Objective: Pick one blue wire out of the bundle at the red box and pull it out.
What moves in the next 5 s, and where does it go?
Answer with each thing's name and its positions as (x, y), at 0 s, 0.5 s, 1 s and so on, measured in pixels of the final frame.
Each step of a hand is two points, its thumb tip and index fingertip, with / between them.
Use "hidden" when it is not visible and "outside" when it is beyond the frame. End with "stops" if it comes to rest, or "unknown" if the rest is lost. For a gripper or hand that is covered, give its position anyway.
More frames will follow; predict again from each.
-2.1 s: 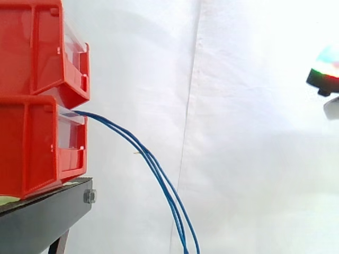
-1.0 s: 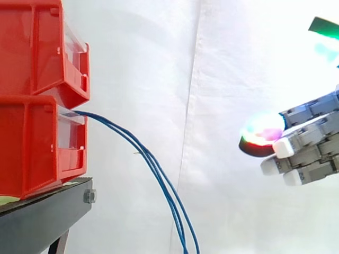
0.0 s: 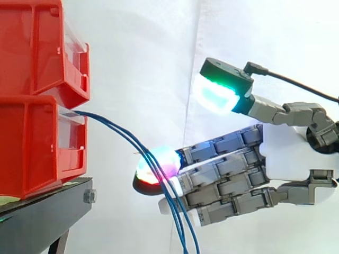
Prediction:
blue wire: (150, 162) (150, 162) (150, 162) (150, 162) (150, 162) (150, 162) (150, 162) (150, 162) (150, 162) (152, 161) (158, 158)
blue wire: (149, 164) (149, 164) (149, 164) (149, 164) (149, 164) (149, 164) (149, 164) (149, 164) (149, 164) (150, 164) (158, 161)
blue wire: (156, 160) (156, 160) (156, 160) (156, 160) (156, 160) (156, 160) (156, 160) (156, 160) (156, 160) (157, 160) (163, 158)
five-fingered robot hand: (200, 93)/(145, 168) (191, 109)/(134, 184) (181, 124)/(123, 199) (171, 124)/(118, 195) (163, 125)/(118, 183) (160, 128)/(117, 179) (157, 128)/(114, 175) (155, 129)/(113, 170) (155, 131)/(113, 168) (156, 134)/(115, 168) (156, 131)/(120, 161)

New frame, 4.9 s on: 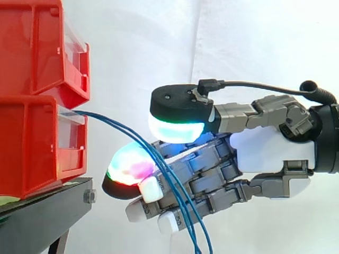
blue wire: (156, 159) (166, 155) (171, 152) (175, 149) (181, 139) (181, 136) (184, 134) (184, 134) (185, 133) (187, 132) (192, 129)
blue wire: (156, 161) (167, 158) (172, 156) (176, 153) (188, 146) (187, 143) (192, 142) (191, 142) (192, 141) (194, 139) (198, 135)
blue wire: (162, 158) (169, 155) (171, 156) (172, 157) (187, 143) (192, 141) (194, 139) (193, 139) (194, 138) (196, 137) (205, 130)
five-fingered robot hand: (156, 129)/(118, 162) (156, 137)/(129, 155) (161, 135)/(136, 154) (167, 133)/(144, 154) (163, 117)/(140, 133) (162, 113)/(141, 131) (162, 107)/(143, 129) (162, 93)/(145, 129) (163, 89)/(147, 128) (165, 92)/(149, 126) (163, 87)/(150, 120)

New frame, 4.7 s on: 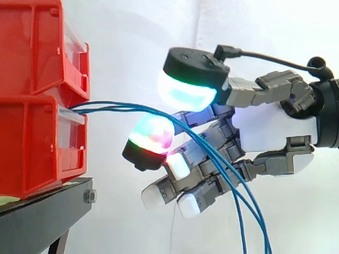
blue wire: (188, 132) (195, 127) (202, 122) (202, 120) (199, 122) (195, 125) (202, 122) (209, 119) (209, 118) (213, 121) (215, 120)
blue wire: (194, 139) (201, 133) (207, 127) (208, 123) (205, 126) (202, 130) (208, 126) (215, 124) (215, 123) (211, 123) (207, 121)
blue wire: (197, 136) (210, 126) (222, 115) (205, 122) (194, 129) (198, 129) (204, 127) (222, 119) (213, 121) (202, 122) (212, 120)
five-fingered robot hand: (165, 93)/(150, 125) (161, 83)/(150, 117) (157, 73)/(150, 109) (158, 82)/(153, 106) (161, 86)/(156, 110) (159, 84)/(156, 114) (166, 96)/(162, 111) (163, 82)/(169, 108) (163, 82)/(168, 107) (165, 87)/(168, 107) (157, 87)/(167, 108)

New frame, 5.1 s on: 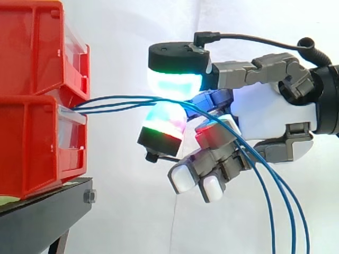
blue wire: (216, 120) (213, 126) (209, 127) (204, 128) (203, 131) (196, 136) (190, 138) (193, 134) (195, 130) (195, 128) (197, 122)
blue wire: (207, 121) (201, 124) (198, 125) (195, 127) (194, 126) (193, 135) (193, 141) (197, 137) (201, 134) (201, 131) (205, 126)
blue wire: (215, 119) (208, 129) (203, 131) (197, 133) (194, 138) (174, 146) (157, 153) (157, 154) (156, 155) (155, 156) (155, 159)
five-fingered robot hand: (155, 87)/(167, 108) (163, 94)/(168, 110) (159, 86)/(166, 112) (157, 91)/(164, 115) (157, 87)/(165, 120) (167, 114)/(169, 132) (176, 135)/(173, 142) (182, 135)/(177, 139) (187, 136)/(181, 137) (185, 136)/(184, 136) (188, 132)/(192, 132)

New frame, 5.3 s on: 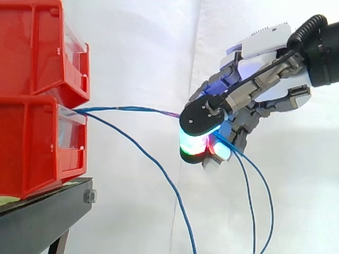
blue wire: (197, 122) (197, 120) (200, 122) (199, 119) (199, 117) (201, 117) (202, 117) (204, 118) (210, 117) (223, 122) (223, 142)
blue wire: (205, 126) (205, 125) (207, 126) (207, 124) (206, 125) (205, 127) (187, 140) (148, 161) (145, 160) stops
five-fingered robot hand: (188, 132)/(191, 133) (189, 128)/(191, 131) (192, 126)/(194, 132) (188, 113)/(192, 126) (180, 98)/(190, 124) (179, 97)/(190, 123) (183, 105)/(190, 122) (184, 109)/(190, 122) (191, 109)/(197, 121) (213, 118)/(219, 130) (226, 141)/(233, 154)

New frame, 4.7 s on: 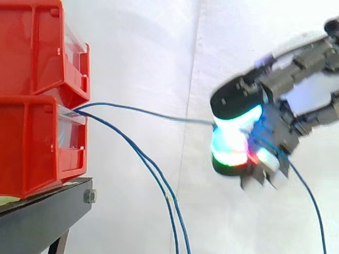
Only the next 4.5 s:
blue wire: (228, 126) (219, 152) (207, 168) (202, 173) (204, 170) (203, 159) stops
five-fingered robot hand: (223, 124)/(229, 137) (227, 151)/(236, 165) (231, 176)/(239, 190) (230, 185)/(239, 199) (222, 175)/(229, 190) (210, 159)/(217, 174) (208, 155)/(215, 171) stops

